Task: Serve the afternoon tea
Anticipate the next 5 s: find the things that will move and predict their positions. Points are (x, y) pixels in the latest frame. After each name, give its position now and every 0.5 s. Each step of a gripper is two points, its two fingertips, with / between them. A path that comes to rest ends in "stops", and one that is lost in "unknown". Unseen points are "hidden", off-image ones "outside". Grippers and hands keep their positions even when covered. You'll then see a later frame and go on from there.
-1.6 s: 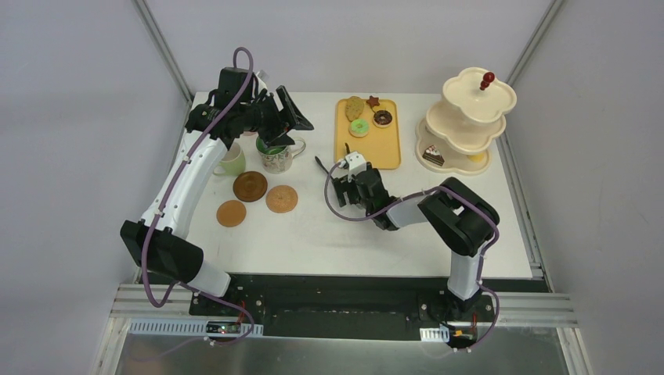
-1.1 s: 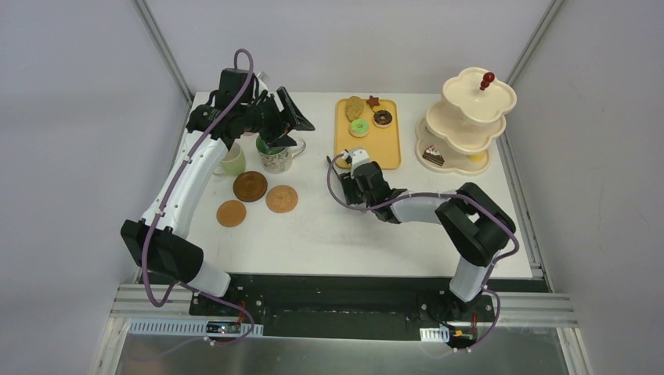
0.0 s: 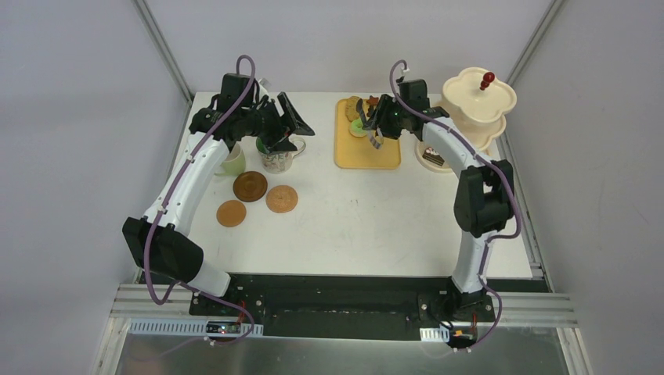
black-tipped metal tongs: (368, 123) (368, 122) (368, 120) (365, 117) (363, 115) (362, 113) (361, 110) (360, 109) (360, 110) (363, 113) (367, 115)
robot's right gripper: (364, 127)/(374, 130) (364, 123)/(372, 128) (365, 122)/(373, 127) (361, 117)/(368, 123) (360, 116)/(366, 122) (359, 115)/(364, 121) (358, 111)/(363, 117) (356, 110)/(361, 117) (358, 114)/(363, 120) (363, 113)/(367, 119) (364, 118)/(370, 123)

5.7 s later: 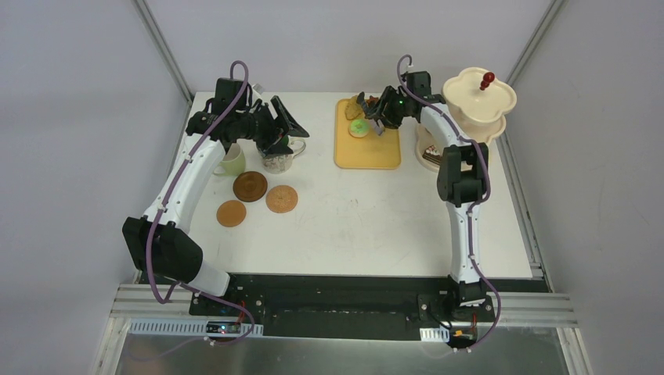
black-tipped metal tongs: (369, 113) (367, 116) (362, 116) (366, 115) (370, 113) (378, 117) (401, 151) (434, 178) (458, 179) (472, 175) (469, 172)
golden brown pastry: (354, 108) (353, 108) (350, 107) (354, 105) (358, 102) (366, 105) (388, 136) (427, 163) (452, 164) (464, 162) (459, 160)
robot's left gripper: (294, 148)/(308, 134) (294, 148)/(308, 134) (294, 148)/(308, 134) (294, 148)/(308, 134) (294, 148)/(308, 134) (294, 151)/(308, 136) (302, 162)/(315, 147) (309, 168)/(322, 154) (317, 167)/(330, 154) stops
robot's right gripper: (367, 116)/(376, 121) (364, 120)/(373, 125) (358, 119)/(365, 122) (359, 119)/(360, 119) (366, 110)/(366, 110) (375, 122)/(375, 122) (395, 162)/(395, 163) (429, 187)/(429, 188) (458, 186)/(459, 187) (467, 177)/(467, 178) (467, 172)/(467, 173)

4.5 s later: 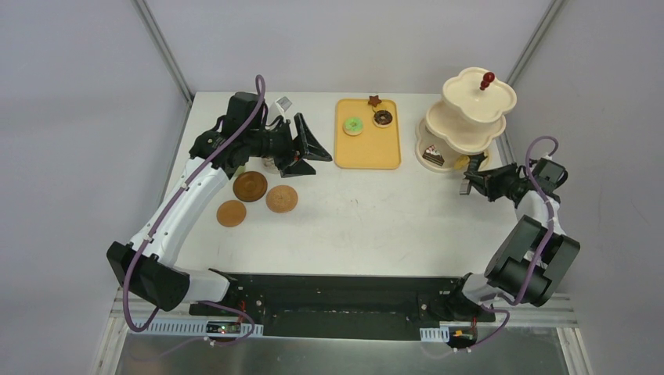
black-tipped metal tongs: (472, 174) (469, 172) (466, 171) (454, 176) (445, 180) (442, 180) (442, 178) (443, 179) (428, 189) (383, 185) (350, 169)
robot's left gripper: (318, 169)/(332, 157) (318, 169)/(332, 157) (318, 169)/(332, 157) (318, 169)/(332, 157) (318, 169)/(332, 157) (318, 169)/(332, 157) (319, 170)/(333, 157) (319, 170)/(333, 157) (318, 176)/(333, 163) (332, 185)/(347, 175) (332, 178)/(350, 169)
robot's right gripper: (467, 176)/(468, 177) (466, 172)/(467, 172) (464, 168)/(465, 174) (463, 172)/(467, 181) (453, 170)/(465, 184) (447, 181)/(455, 188) (442, 190)/(443, 190) (448, 188)/(448, 188) (430, 205)/(430, 205) (381, 202)/(381, 202) (354, 185)/(354, 185)

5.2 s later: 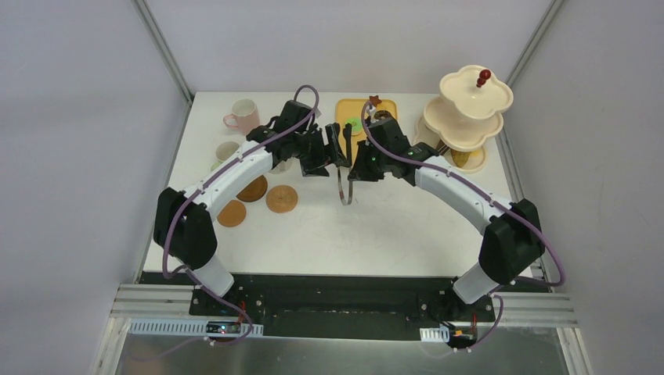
black-tipped metal tongs: (342, 163) (335, 166) (330, 164) (333, 160) (336, 159) (335, 159) (325, 142) (323, 143) (317, 149) (310, 151) (309, 148)
robot's left gripper: (330, 172)/(348, 164) (326, 163)/(334, 160) (325, 160)/(331, 158) (321, 150)/(325, 149) (320, 149)/(323, 147) (318, 151)/(322, 149) (314, 143)/(316, 141) (314, 146)/(314, 146) (310, 160)/(310, 160) stops
robot's right gripper: (347, 177)/(347, 177) (337, 181)/(337, 181) (332, 178)/(332, 178) (345, 172)/(345, 172) (347, 171)/(347, 171) (346, 172)/(346, 172) (343, 157)/(364, 162) (333, 163)/(353, 143) (319, 171)/(336, 144) (311, 166)/(327, 143) (312, 163)/(330, 142)

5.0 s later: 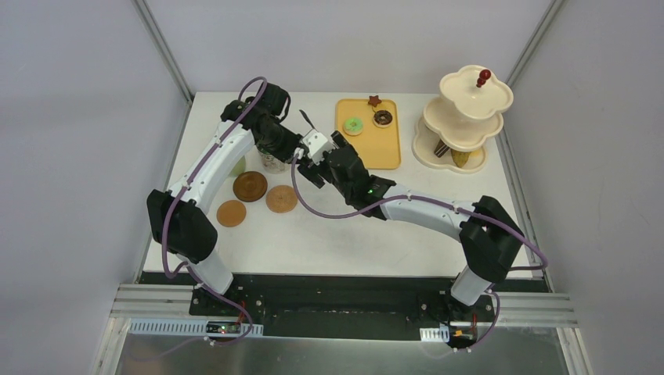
black-tipped metal tongs: (309, 148) (310, 147) (314, 149) (343, 142) (371, 135) (369, 139) (368, 142) (367, 142) (368, 142) (370, 141) (380, 141)
green donut: (353, 126) (353, 126) (353, 126) (353, 126) (353, 126) (353, 126) (353, 126) (353, 126) (354, 126) (356, 126) (364, 119)
robot's left gripper: (309, 161)/(309, 161) (308, 159)/(308, 159) (305, 159)/(310, 151) (288, 144)/(303, 127) (280, 136)/(299, 123) (281, 137)/(299, 124) (279, 136)/(297, 122) (276, 136)/(294, 122) (277, 138)/(294, 123) stops
robot's right gripper: (312, 164)/(331, 142) (317, 164)/(331, 148) (320, 163)/(330, 153) (346, 162)/(358, 156) (365, 150)/(379, 145) (364, 155)/(378, 149) (364, 157)/(378, 151) (365, 154)/(378, 148) (365, 153)/(376, 148) (366, 154)/(374, 150) (372, 156)/(380, 151)

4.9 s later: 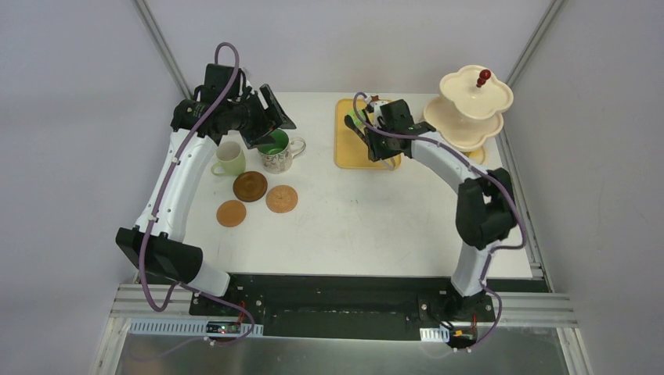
black-tipped metal tongs: (373, 140) (407, 148) (452, 155) (461, 151) (462, 149) (463, 148) (463, 146) (450, 152) (432, 161) (413, 157) (401, 144)
green donut: (358, 119) (391, 119) (448, 125) (462, 124) (462, 125) (461, 128) (461, 128) hidden hidden hidden (461, 128)
robot's left gripper: (277, 138)/(295, 126) (283, 143)/(303, 133) (285, 141)/(311, 136) (284, 140)/(311, 139) stops
robot's right gripper: (369, 155)/(378, 150) (402, 164)/(412, 160) (444, 169)/(456, 169) (454, 166)/(465, 167) (455, 162)/(468, 163) (454, 163)/(470, 163) (455, 158)/(472, 159) (450, 165)/(465, 165) (426, 175)/(439, 174) (396, 175)/(408, 175) (389, 163)/(401, 164)

